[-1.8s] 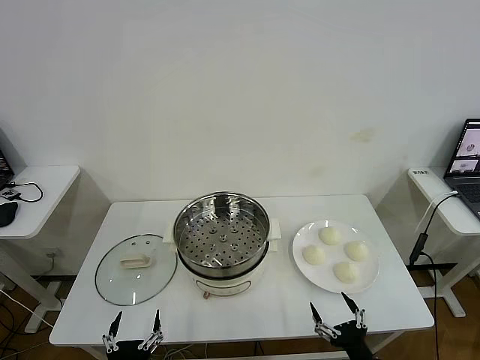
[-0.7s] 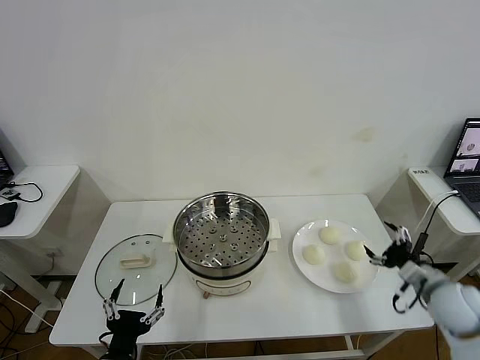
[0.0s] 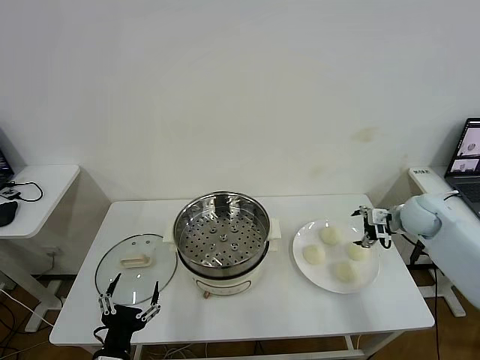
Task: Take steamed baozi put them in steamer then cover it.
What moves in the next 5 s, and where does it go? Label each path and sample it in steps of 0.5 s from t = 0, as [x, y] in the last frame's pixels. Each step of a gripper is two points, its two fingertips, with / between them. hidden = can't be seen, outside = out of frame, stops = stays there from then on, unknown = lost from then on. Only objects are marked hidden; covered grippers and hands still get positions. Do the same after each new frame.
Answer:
white baozi: [330, 236] [330, 236] [330, 236] [330, 236] [331, 235] [331, 225] [317, 194] [265, 179] [251, 191] [236, 204] [221, 216]
robot's left gripper: [123, 275]/[159, 283] [119, 276]/[156, 284] [117, 277]/[153, 284] [116, 277]/[153, 285] [116, 280]/[152, 287] [116, 278]/[153, 286] [117, 273]/[153, 281] [110, 272]/[147, 280] [102, 272]/[140, 279] stops
robot's right gripper: [353, 219]/[355, 245] [347, 224]/[350, 247] [337, 223]/[341, 246] [332, 224]/[336, 246] [332, 229]/[334, 245] [335, 219]/[338, 235] [311, 182]/[314, 199] [255, 172]/[262, 191] [221, 194]/[234, 209] [214, 209]/[229, 219] [212, 206]/[234, 218]

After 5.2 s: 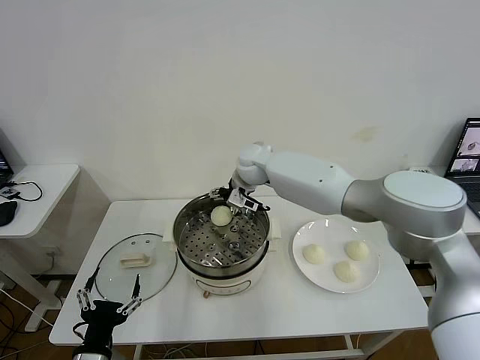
white baozi: [314, 254] [314, 254] [314, 254] [314, 254] [314, 254] [314, 254] [315, 252] [317, 232] [294, 200] [246, 196] [212, 216]
robot's left gripper: [101, 270]/[140, 276] [99, 263]/[138, 270] [98, 259]/[137, 267] [96, 261]/[134, 268] [92, 261]/[131, 269] [89, 261]/[128, 269] [89, 261]/[128, 268] [90, 258]/[129, 265] [93, 255]/[132, 263] [88, 255]/[127, 262] [86, 253]/[126, 259]
robot's right gripper: [213, 202]/[236, 215] [239, 179]/[256, 203] [300, 197]/[310, 224] [322, 222]/[329, 248] [316, 239]/[322, 263] [314, 241]/[319, 264] [316, 245]/[320, 261] [319, 224]/[323, 240] [296, 181]/[299, 199] [239, 188]/[242, 207] [213, 209]/[214, 227]

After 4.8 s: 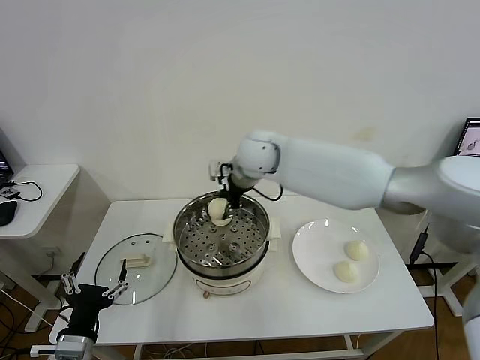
white baozi: [219, 209] [202, 227] [199, 232] stops
white baozi: [346, 272] [346, 272] [346, 272] [346, 272] [346, 272] [346, 272] [346, 272] [346, 272] [347, 270] [343, 241] [308, 203]
robot's right gripper: [220, 201]/[223, 220] [205, 219]/[205, 237] [203, 219]/[204, 244] [235, 199]/[241, 225] [307, 206]/[317, 232] [348, 239]/[357, 265] [354, 256]/[363, 283] [347, 260]/[355, 284] [347, 263]/[352, 281] [344, 234]/[348, 251] [306, 189]/[311, 208]

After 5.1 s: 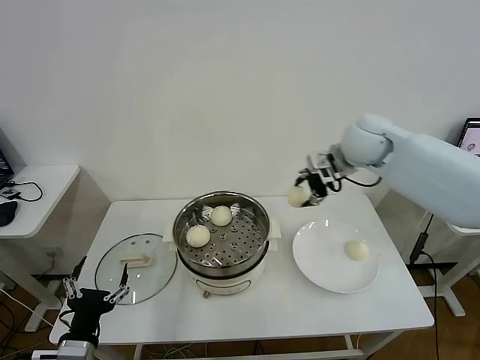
white baozi: [300, 196] [245, 211] [223, 241] [223, 245] [223, 249] stops
robot's left gripper: [89, 258]/[128, 265] [79, 256]/[120, 262] [74, 256]/[116, 261] [74, 256]/[116, 261] [75, 256]/[116, 261] [75, 252]/[117, 257] [86, 249]/[126, 255] [88, 251]/[128, 258] [82, 254]/[122, 261] stops
robot's right gripper: [293, 187]/[299, 206] [240, 205]/[250, 223] [216, 234]/[232, 248] [214, 241]/[232, 252] [212, 239]/[237, 254] [226, 212]/[249, 232] [302, 197]/[313, 224] [351, 220]/[357, 246] [361, 231]/[364, 255] [358, 238]/[360, 260] [359, 242]/[360, 259]

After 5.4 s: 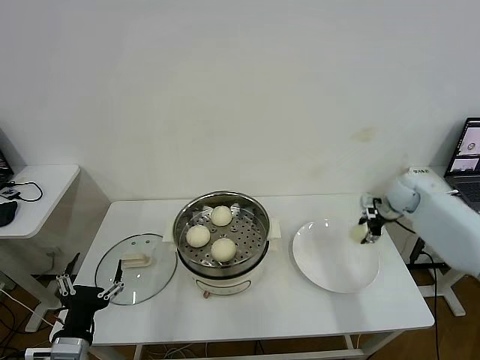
white baozi: [360, 233] [314, 188] [257, 201] [251, 215] [246, 229] stops
robot's left gripper: [81, 255]/[122, 261] [85, 252]/[125, 259] [80, 252]/[121, 258] [77, 253]/[118, 259] [77, 253]/[118, 259] [77, 252]/[118, 258] [84, 252]/[125, 258] [89, 258]/[129, 264] [87, 260]/[122, 271] [111, 263]/[125, 282] [120, 251]/[126, 270]
robot's right gripper: [360, 225]/[361, 242] [312, 180]/[314, 199] [256, 193]/[259, 213] [245, 215]/[247, 234] [248, 219]/[249, 239] [249, 208]/[250, 233] [257, 187]/[252, 215] [280, 168]/[261, 193] [354, 202]/[324, 212] [392, 249]/[359, 251] [403, 269]/[370, 269]

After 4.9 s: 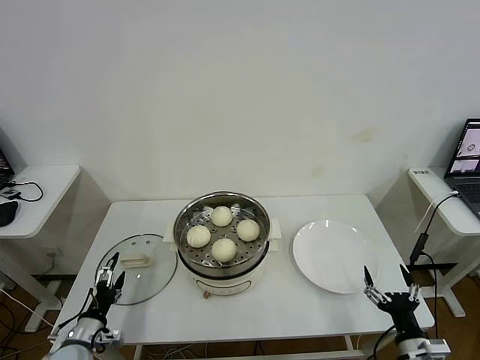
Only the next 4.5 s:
glass lid with cream handle: [137, 269] [137, 269] [136, 269] [136, 268] [136, 268] [124, 263] [106, 250] [117, 235] [162, 228] [200, 225]
robot's left gripper: [118, 255]/[125, 274] [125, 246]/[129, 264] [129, 241]/[133, 260] [128, 236]/[132, 254] [130, 240]/[133, 250] [124, 242]/[124, 243] [100, 227]/[101, 229] [101, 204]/[102, 206] [157, 200]/[158, 202] [197, 193]/[197, 195]
robot's right gripper: [401, 265]/[368, 265] [407, 275]/[373, 273] [406, 279]/[372, 277] [402, 281]/[368, 280] [396, 282]/[364, 281] [389, 280]/[357, 281] [384, 276]/[352, 278] [379, 275]/[348, 277] [371, 276]/[339, 279] [362, 278]/[331, 283]

